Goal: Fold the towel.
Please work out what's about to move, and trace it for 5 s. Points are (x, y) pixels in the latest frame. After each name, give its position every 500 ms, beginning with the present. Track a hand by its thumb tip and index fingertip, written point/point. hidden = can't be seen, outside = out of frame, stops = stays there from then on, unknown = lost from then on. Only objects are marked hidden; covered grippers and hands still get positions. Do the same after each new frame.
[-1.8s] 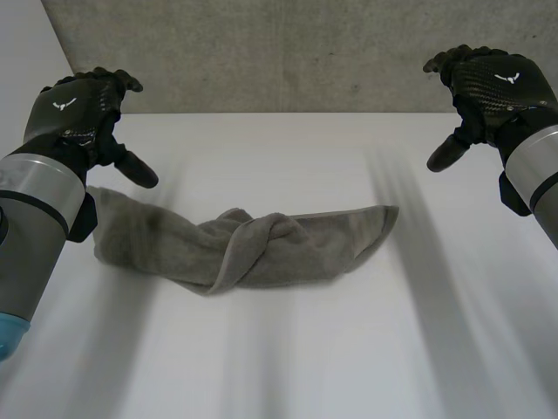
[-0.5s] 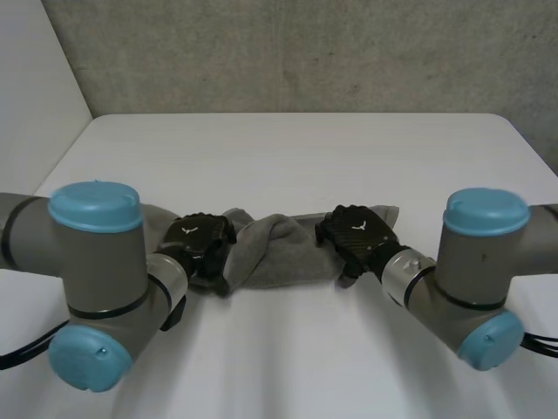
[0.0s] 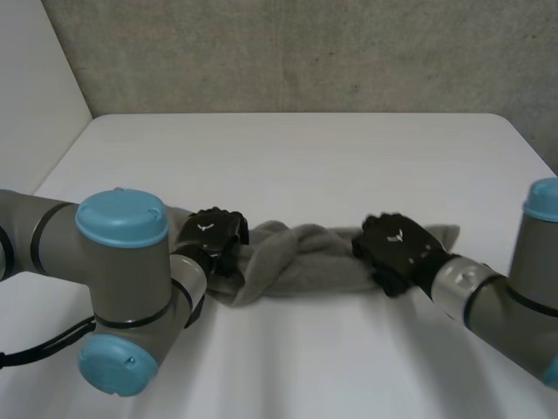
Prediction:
gray towel: (283, 258) (292, 267) (301, 263) (310, 258) (317, 259) (318, 260) (298, 264) (282, 266) (277, 267) (273, 268) (271, 268)
left hand: (229, 272)/(245, 242) (235, 286)/(251, 255) (248, 294)/(259, 240) (261, 302)/(268, 225) (279, 286)/(286, 244) (273, 261)/(277, 230) (241, 279)/(255, 246) (214, 298)/(236, 260) (207, 319)/(230, 266) (200, 341)/(224, 272) (197, 343)/(221, 270)
right hand: (384, 286)/(357, 251) (379, 253)/(323, 182) (374, 244)/(335, 192) (370, 235)/(347, 202) (378, 235)/(356, 203) (367, 241)/(344, 208) (368, 293)/(335, 248) (369, 330)/(331, 277) (376, 309)/(344, 266) (382, 288)/(357, 255) (388, 273)/(367, 246)

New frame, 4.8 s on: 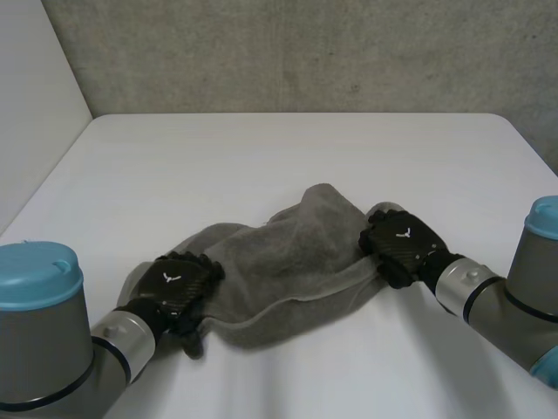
gray towel: (270, 269) (272, 265) (273, 262) (276, 257) (284, 246) (292, 235) (297, 229) (299, 228) (305, 225) (310, 223) (312, 229)
left hand: (195, 354)/(221, 275) (200, 326)/(221, 263) (205, 297)/(221, 251) (208, 274)/(221, 241) (204, 273)/(218, 238) (200, 272)/(215, 235) (196, 268)/(211, 224) (201, 283)/(219, 235) (207, 292)/(225, 242) (209, 248)/(219, 211) (190, 248)/(202, 216)
right hand: (386, 276)/(364, 249) (392, 269)/(371, 241) (397, 261)/(378, 234) (402, 256)/(383, 228) (404, 255)/(385, 228) (406, 254)/(387, 228) (405, 257)/(387, 231) (412, 253)/(398, 226) (424, 241)/(414, 214) (428, 238)/(418, 212) (446, 268)/(420, 236)

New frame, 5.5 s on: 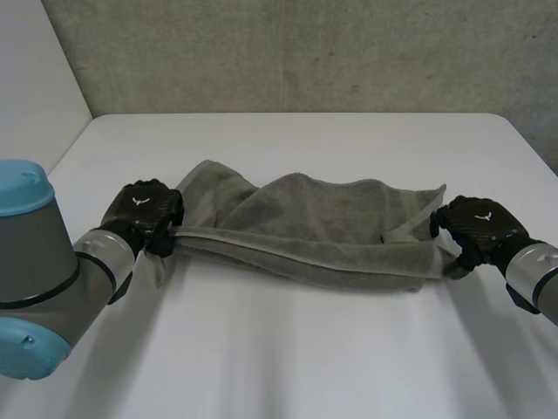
gray towel: (305, 230) (303, 236) (293, 230) (288, 236) (291, 249) (291, 246) (290, 239) (288, 227) (288, 192) (288, 167) (289, 196)
left hand: (167, 250)/(180, 220) (161, 247)/(174, 219) (159, 231)/(173, 203) (162, 233)/(176, 204) (169, 253)/(183, 225) (165, 251)/(179, 223) (159, 244)/(173, 216) (155, 223)/(168, 196) (159, 166)/(170, 136) (154, 170)/(169, 140) (161, 210)/(177, 180)
right hand: (450, 274)/(434, 233) (443, 304)/(421, 251) (440, 244)/(422, 214) (438, 252)/(415, 216) (434, 306)/(403, 254) (435, 290)/(404, 243) (436, 256)/(409, 220) (435, 209)/(412, 181) (427, 129)/(409, 103) (430, 156)/(408, 128) (424, 208)/(395, 173)

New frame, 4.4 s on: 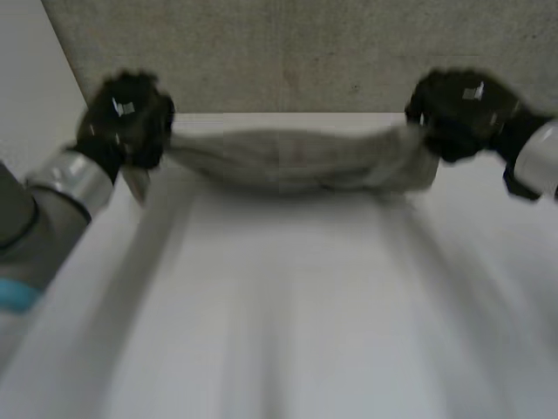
gray towel: (288, 161) (289, 190) (289, 219) (291, 225) (289, 226) (288, 227) (295, 224) (306, 227) (298, 240) (284, 238) (282, 240)
left hand: (153, 161)/(167, 132) (160, 202)/(176, 172) (167, 242)/(184, 212) (168, 256)/(185, 225) (151, 257)/(167, 226) (136, 271)/(151, 240) (121, 253)/(136, 221) (104, 217)/(121, 185) (124, 226)/(140, 198) (160, 210)/(171, 181) (159, 215)/(183, 161)
right hand: (431, 146)/(411, 119) (425, 197)/(398, 164) (420, 249)/(385, 210) (425, 260)/(393, 229) (427, 260)/(403, 236) (430, 259)/(411, 237) (448, 231)/(427, 210) (465, 197)/(441, 178) (445, 203)/(426, 185) (418, 199)/(400, 173) (418, 206)/(390, 150)

